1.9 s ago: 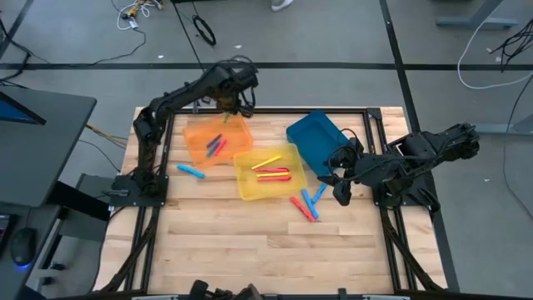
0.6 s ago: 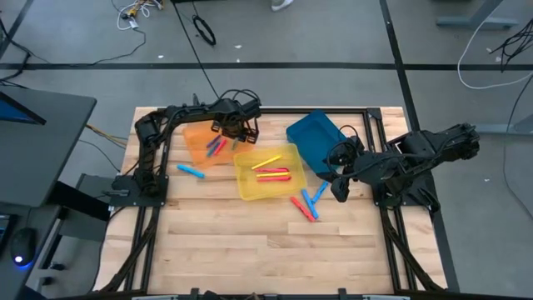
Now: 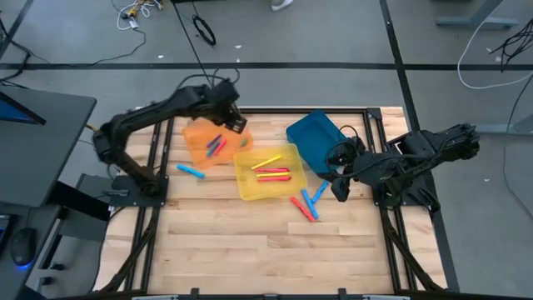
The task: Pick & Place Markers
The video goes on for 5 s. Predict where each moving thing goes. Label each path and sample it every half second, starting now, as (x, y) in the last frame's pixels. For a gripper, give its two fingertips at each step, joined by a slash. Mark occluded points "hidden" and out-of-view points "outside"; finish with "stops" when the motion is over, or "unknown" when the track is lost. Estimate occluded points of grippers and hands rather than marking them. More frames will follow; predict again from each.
blue marker: (319, 193) (319, 193) (319, 193) (319, 193) (319, 193) (320, 194) (321, 195) (325, 198) (335, 202) (347, 190) (345, 176)
robot's left gripper: (230, 121)/(236, 124) (225, 140)/(229, 145) (229, 154)/(232, 160) stops
robot's right gripper: (318, 175)/(324, 163) (322, 165)/(332, 158) (325, 181)/(338, 182) (322, 185)/(334, 190) (318, 190)/(330, 195) (313, 190)/(325, 194) (317, 195)/(324, 197) (321, 201)/(324, 202) (332, 208)/(335, 208) (344, 194)/(347, 195) (342, 179)/(345, 179)

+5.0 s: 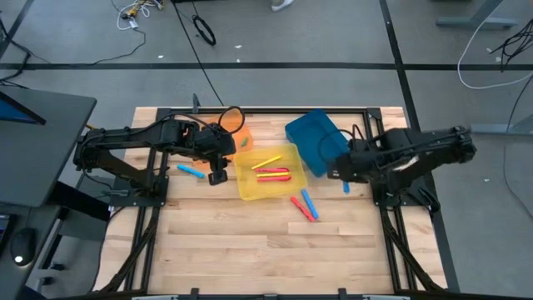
blue marker: (345, 176) (334, 143) (319, 124) (310, 125) (311, 136) (316, 142) (321, 142) (331, 138) stops
robot's right gripper: (342, 179)/(345, 179) (332, 149)/(334, 149) (320, 130)/(322, 129) (310, 129)/(312, 127) (312, 140)/(314, 139) (315, 145)/(318, 143) (316, 146)/(323, 141) (326, 147)/(334, 142) (316, 180)/(324, 174) (307, 201)/(315, 196) (309, 207)/(316, 203)

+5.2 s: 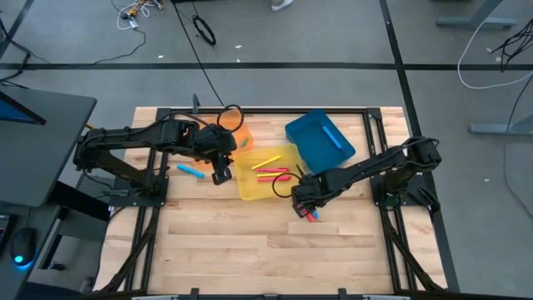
blue marker: (310, 204) (311, 204) (313, 204) (313, 202) (316, 188) (319, 175) (324, 154) (327, 133) (318, 139) (319, 144) (318, 145)
robot's right gripper: (308, 206)/(315, 202) (310, 209)/(317, 205) (312, 210)/(318, 207) (314, 212)/(316, 211) (324, 218)/(326, 217) (330, 206)/(332, 205) (322, 151)/(324, 150) (329, 135)/(331, 134) (320, 144)/(322, 143) (321, 149)/(322, 148) (319, 151)/(325, 147)

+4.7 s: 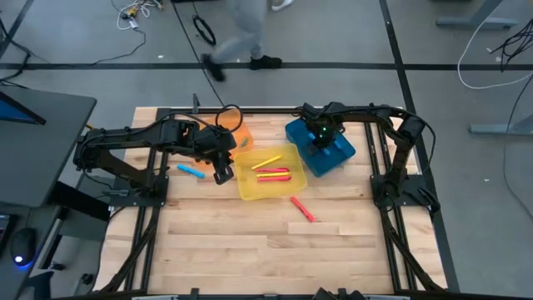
red marker: (302, 209) (302, 209) (302, 209) (302, 209) (302, 209) (302, 209) (302, 209) (302, 209) (304, 209) hidden (321, 201)
robot's right gripper: (320, 149)/(322, 147) (319, 151)/(326, 146) (320, 149)/(328, 143) (330, 148)/(338, 143) (334, 167)/(341, 163) (311, 188)/(318, 183) (302, 206)/(309, 199) (305, 217)/(312, 210) (310, 217)/(316, 211) (320, 222)/(321, 220) (332, 210)/(334, 208)

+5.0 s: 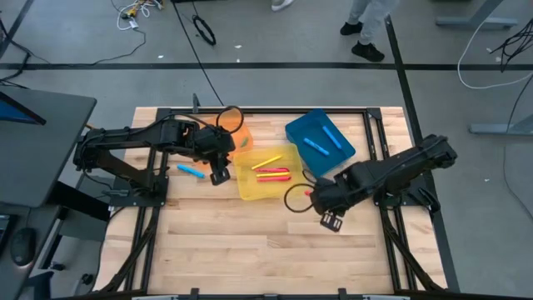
red marker: (321, 201) (314, 165) (323, 136) stops
robot's left gripper: (228, 156)/(230, 162) (229, 155)/(231, 161) (229, 155)/(231, 161) (229, 155)/(231, 161) (229, 155)/(231, 161) (229, 155)/(232, 161) (229, 155)/(232, 161) (229, 155)/(231, 161) (226, 156)/(229, 161) (201, 160)/(207, 163) (185, 171)/(192, 170)
robot's right gripper: (332, 210)/(334, 208) (318, 176)/(319, 174) (325, 142)/(327, 140) (328, 151)/(329, 150) (330, 150)/(331, 148) (328, 148)/(330, 146) (327, 148)/(331, 145) (329, 150)/(335, 145) (324, 137)/(329, 132) (319, 137)/(322, 134) (312, 138)/(314, 135)

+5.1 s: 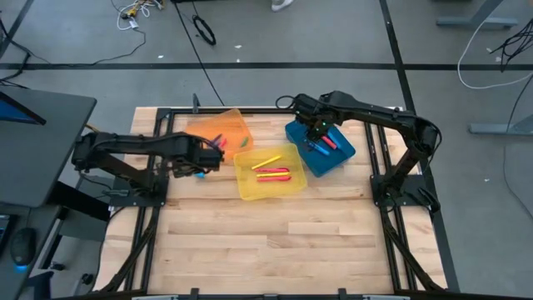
robot's left gripper: (185, 172)/(192, 171) (186, 178)/(192, 175) (184, 172)/(190, 168) (191, 165)/(195, 169) (205, 174)/(205, 179) (207, 174)/(206, 185) (208, 181)/(203, 190) (206, 179)/(200, 190) (204, 177)/(197, 188) (203, 180)/(197, 191) (203, 183)/(197, 193)
robot's right gripper: (311, 138)/(313, 135) (308, 137)/(310, 133) (304, 139)/(306, 135) (304, 139)/(306, 135) (303, 138)/(306, 135) (302, 139)/(304, 136) (301, 142)/(303, 138) stops

